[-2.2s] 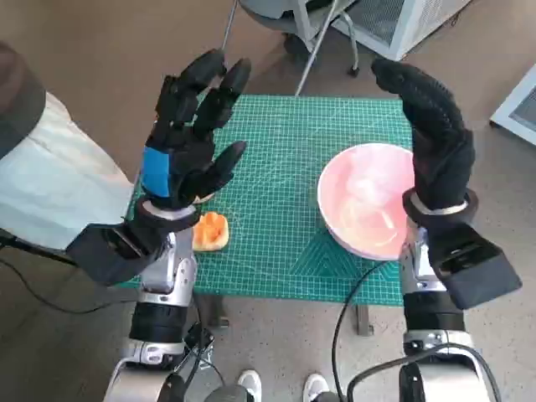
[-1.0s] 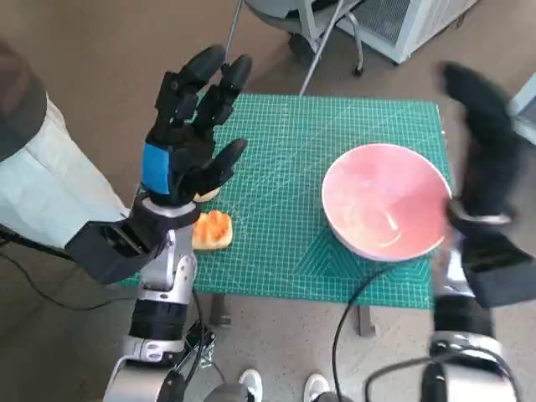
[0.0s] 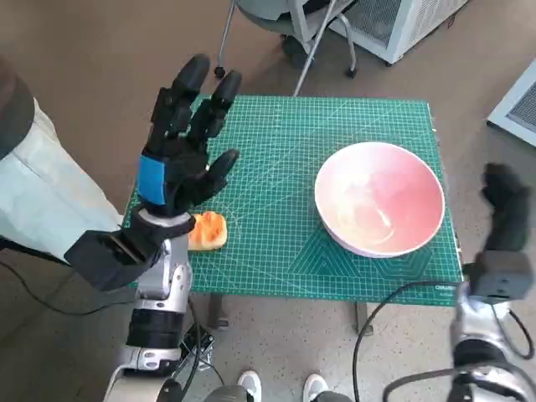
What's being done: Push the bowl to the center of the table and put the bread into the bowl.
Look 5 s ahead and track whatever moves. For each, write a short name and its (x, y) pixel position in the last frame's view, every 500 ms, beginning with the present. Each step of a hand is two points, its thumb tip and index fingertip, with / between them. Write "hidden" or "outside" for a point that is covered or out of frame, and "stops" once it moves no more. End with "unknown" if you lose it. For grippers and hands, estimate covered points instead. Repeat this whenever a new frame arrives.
pink bowl: (383, 201) (368, 197) (353, 193) (334, 185) (316, 183) stops
left robot hand: (235, 152)/(237, 74) (227, 156)/(225, 77) (219, 160)/(213, 81) (210, 165)/(202, 85) (204, 169)/(196, 90) (198, 183)/(191, 112) (196, 198)/(195, 133) (201, 211)/(212, 148) (205, 225)/(224, 168) (207, 231)/(227, 182) (207, 234)/(228, 189)
right robot hand: (528, 189)/(497, 166) (491, 175)/(462, 158) (455, 160)/(427, 150) (440, 141)/(410, 133) (423, 129)/(392, 123) (444, 119)/(411, 109) (468, 115)/(420, 92) (482, 122)/(401, 74) (491, 134)/(389, 65) (492, 141)/(390, 67) (488, 142)/(387, 71)

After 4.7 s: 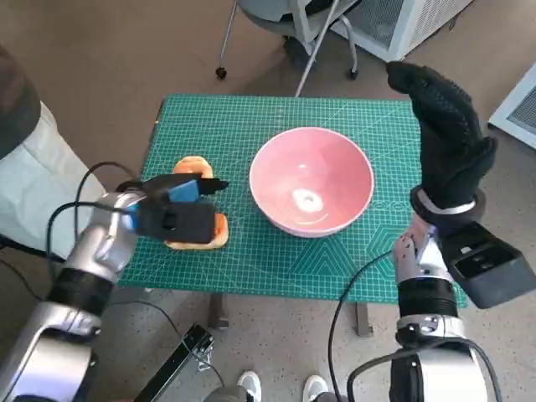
long ridged bread: (194, 231) (194, 231) (194, 231) (193, 235) (190, 242) (191, 243) (191, 239) (182, 213) (200, 136) (276, 120) (291, 156)
round bread bun: (193, 177) (193, 176) (192, 178) (201, 187) (226, 202) (244, 208) (245, 208) (247, 208) (252, 207) hidden (242, 209)
left robot hand: (208, 231)/(228, 184) (206, 235)/(228, 193) (204, 243)/(228, 207) (202, 252)/(228, 221) (201, 259)/(227, 228) (203, 262)/(227, 226) (202, 262)/(223, 224) (187, 238)/(212, 197) (202, 164)/(234, 111) (282, 151)/(318, 100) (291, 181)/(327, 146)
right robot hand: (492, 141)/(390, 67) (486, 143)/(384, 73) (486, 144)/(385, 73) (486, 145)/(386, 73) (481, 146)/(383, 76) (474, 146)/(376, 80) (471, 147)/(372, 83) (469, 146)/(371, 84) (467, 143)/(370, 83) (469, 146)/(371, 84) (473, 150)/(375, 85)

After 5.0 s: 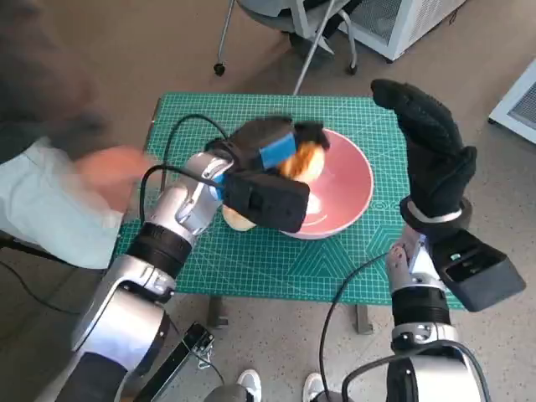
long ridged bread: (291, 156) (317, 178) (316, 199) (320, 200) (317, 202) stops
round bread bun: (242, 209) (240, 208) (223, 206) (219, 205) (219, 205) (223, 204) (235, 199) (237, 199) (228, 138) (258, 108) (320, 154)
left robot hand: (291, 181)/(327, 146) (288, 194)/(331, 133) (250, 186)/(278, 110) (221, 203)/(238, 130) (202, 212)/(213, 143) (204, 222)/(223, 168) (231, 220)/(247, 170) (234, 219)/(252, 177) (221, 164)/(243, 110) (245, 136)/(277, 77) (303, 177)/(349, 124)
right robot hand: (473, 150)/(375, 85) (483, 155)/(386, 85) (485, 157)/(389, 87) (482, 158)/(387, 88) (480, 156)/(385, 89) (471, 152)/(376, 90) (471, 152)/(376, 90) (472, 159)/(377, 96) (475, 158)/(379, 94) stops
human hand: (157, 162)/(161, 183) (239, 197)/(232, 220) (176, 159)/(167, 184) (58, 157)/(47, 171) (76, 164)/(67, 179) (126, 138)/(118, 153) (100, 122)/(91, 137) (110, 142)/(100, 160) (105, 148)/(97, 164) (104, 151)/(94, 165) (107, 153)/(95, 168)

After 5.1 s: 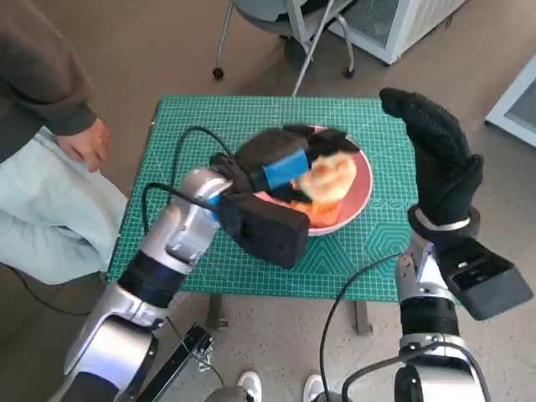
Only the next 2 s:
round bread bun: (327, 177) (318, 165) (318, 163) (320, 164) (323, 164)
left robot hand: (310, 199)/(358, 149) (311, 188)/(343, 118) (273, 141)/(270, 51) (243, 127)/(224, 29) (226, 140)/(208, 38)
right robot hand: (479, 157)/(384, 93) (485, 157)/(386, 88) (489, 151)/(393, 75) (486, 144)/(388, 64) (479, 138)/(378, 56)
human hand: (107, 155)/(96, 170) (103, 164)/(89, 180) outside outside outside

